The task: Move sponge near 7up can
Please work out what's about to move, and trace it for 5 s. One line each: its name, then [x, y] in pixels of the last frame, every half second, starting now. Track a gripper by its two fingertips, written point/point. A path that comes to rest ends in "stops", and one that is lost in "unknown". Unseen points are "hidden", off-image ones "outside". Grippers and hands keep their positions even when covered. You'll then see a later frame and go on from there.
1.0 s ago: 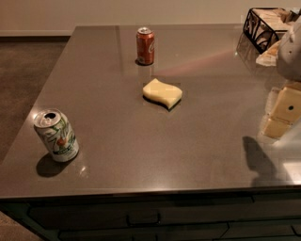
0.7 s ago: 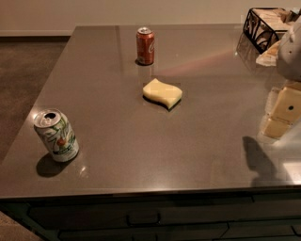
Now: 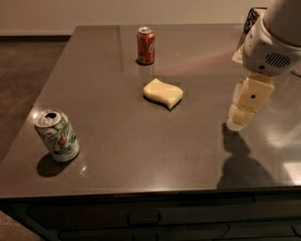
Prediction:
yellow sponge: [163, 94] [163, 94] [163, 94] [163, 94] [163, 94] [162, 93] [159, 93] [150, 93] [138, 95] [123, 108] [107, 126]
robot gripper: [233, 128]/[237, 102] [201, 116]/[205, 92] [186, 109]/[191, 88] [176, 107]/[182, 86] [166, 110]/[174, 88] [161, 105]/[169, 90] [158, 102]/[164, 91] [152, 102]/[157, 91] [142, 104]/[147, 93] [128, 119]/[133, 107] [114, 137]/[119, 124]

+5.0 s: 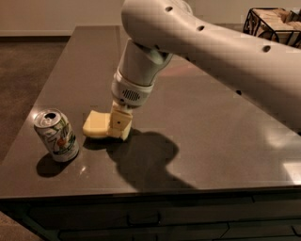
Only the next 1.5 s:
yellow sponge: [107, 126] [100, 134] [96, 136] [98, 139]
robot gripper: [114, 137]/[119, 124] [107, 144]/[113, 130] [105, 146]/[110, 133] [104, 157]/[111, 129]

